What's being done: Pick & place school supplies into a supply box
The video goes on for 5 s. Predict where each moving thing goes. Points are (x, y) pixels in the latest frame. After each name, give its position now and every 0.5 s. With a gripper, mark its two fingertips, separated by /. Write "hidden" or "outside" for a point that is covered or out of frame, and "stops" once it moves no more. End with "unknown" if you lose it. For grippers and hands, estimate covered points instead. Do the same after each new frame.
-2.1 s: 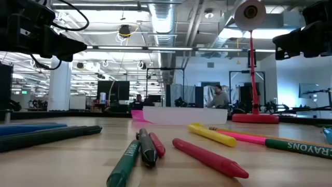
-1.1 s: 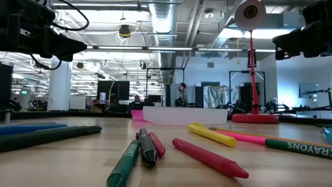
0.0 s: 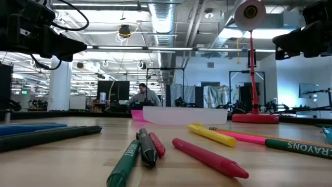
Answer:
robot's left gripper: (86, 48)/(84, 46) (86, 48)/(84, 46) (86, 47)/(84, 46) (88, 50)/(87, 46) (91, 52)/(90, 47) (91, 52)/(91, 48) (91, 54)/(92, 49) (91, 51)/(92, 46) (91, 36)/(91, 32) (91, 31)/(89, 26) outside
robot's right gripper: (273, 41)/(273, 41) (273, 41)/(273, 41) (273, 41)/(273, 41) (273, 41)/(273, 41) (273, 27)/(273, 27) (271, 16)/(271, 16) outside outside outside outside outside

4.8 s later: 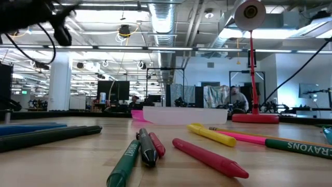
robot's left gripper: outside outside outside outside (72, 27)/(69, 22) (90, 38)/(88, 36) (98, 39)/(96, 37) (97, 40)/(96, 38) (99, 40)/(98, 38) (93, 44)/(92, 43) (95, 44)/(93, 43)
robot's right gripper: outside outside outside outside (307, 14)/(304, 25) (331, 48)/outside (323, 71)/(327, 68) (311, 99)/(314, 96) (316, 104)/(321, 101) (319, 114)/(323, 110) (324, 113)/(325, 113)

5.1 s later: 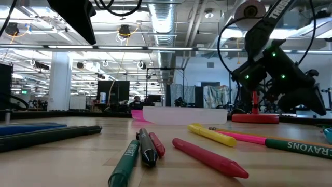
robot's left gripper: (95, 44)/(93, 43) (95, 44)/(94, 43) (94, 44)/(94, 43) (98, 43)/(98, 43) (101, 42)/(101, 41) stops
robot's right gripper: (326, 115)/(327, 115) (323, 124)/(323, 124) (328, 129)/(328, 129) (301, 111)/(301, 111) (317, 96)/(317, 96) outside outside outside outside outside outside

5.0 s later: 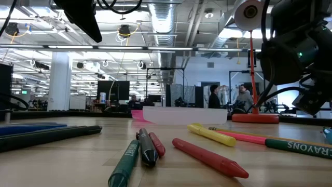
dark green marker: hidden hidden (323, 125) (299, 109) (253, 80) (211, 75) (200, 90) (192, 95) (190, 109) (190, 122) (190, 122)
robot's left gripper: (101, 41)/(100, 40) (101, 41)/(100, 40) (101, 41)/(101, 40) (102, 41)/(102, 40) (109, 38)/(109, 38) (106, 39)/(106, 38) (100, 37)/(101, 35) stops
robot's right gripper: outside outside (325, 126)/(325, 126) (297, 109)/(297, 109) (256, 80)/(256, 80) (206, 74)/(206, 74) (194, 85)/(194, 85) (192, 94)/(192, 94) (190, 100)/(190, 100) (203, 102)/(203, 101) (224, 105)/(225, 104)

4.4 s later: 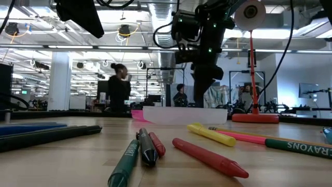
robot's left gripper: (101, 37)/(102, 35) (102, 37)/(103, 35) (102, 37)/(103, 35) (102, 37)/(103, 35) (102, 37)/(103, 35) (101, 37)/(102, 35) (102, 37)/(102, 35) (100, 37)/(100, 36) (26, 53)/(21, 49) outside outside
robot's right gripper: (196, 101)/(196, 100) (223, 105)/(224, 104) (229, 107)/(229, 107) (230, 111)/(230, 111) (226, 111)/(226, 111) (227, 110)/(227, 110) (224, 111)/(224, 111) (231, 106)/(231, 106) (220, 37)/(220, 37) (223, 16)/(223, 16) (216, 15)/(216, 18)

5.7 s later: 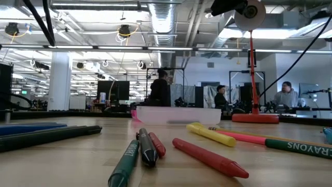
orange wooden pencil: hidden hidden hidden hidden hidden hidden (152, 70) (155, 79) (160, 95) (164, 111) (166, 118)
robot's left gripper: outside outside outside outside (8, 120)/(8, 120) (88, 88)/(88, 88) (149, 69)/(149, 69) (181, 76)/(181, 76) (179, 100)/(179, 100) (173, 106)/(174, 105) (171, 93)/(172, 92)
robot's right gripper: (212, 10)/(212, 15) (212, 11)/(212, 15) (214, 13)/(214, 17) (214, 13)/(214, 17) (217, 8)/(217, 13) (217, 8)/(217, 12) (217, 7)/(218, 12) (218, 6)/(219, 11) (228, 1)/(228, 7) outside/(234, 3) (265, 9)/(265, 15)

